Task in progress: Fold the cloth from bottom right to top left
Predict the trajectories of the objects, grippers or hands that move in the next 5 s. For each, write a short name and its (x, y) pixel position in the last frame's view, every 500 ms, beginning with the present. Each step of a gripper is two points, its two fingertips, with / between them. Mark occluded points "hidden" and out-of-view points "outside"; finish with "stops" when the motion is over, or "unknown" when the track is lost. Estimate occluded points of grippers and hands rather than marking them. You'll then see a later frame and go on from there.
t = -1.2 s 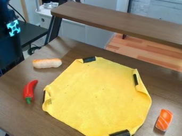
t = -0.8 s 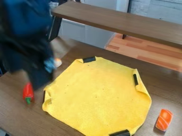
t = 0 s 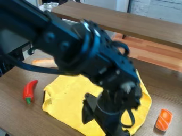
yellow cloth with black taped corners: (98, 96) (98, 96) (98, 96) (98, 96) (98, 97) (98, 99) (97, 99) (94, 96) (93, 92) (91, 87) (92, 82)
black robot gripper: (84, 124)/(109, 135) (92, 115)/(112, 135) outside outside outside outside outside (106, 112)/(111, 113) (100, 90)/(105, 90) (94, 72)/(99, 72) (93, 61)/(97, 62)

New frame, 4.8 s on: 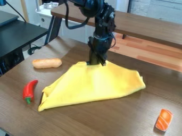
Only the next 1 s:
yellow cloth with black taped corners: (91, 84) (93, 78) (92, 80)
black robot gripper: (92, 64)/(96, 64) (94, 57)/(98, 58) (93, 54)/(102, 60)

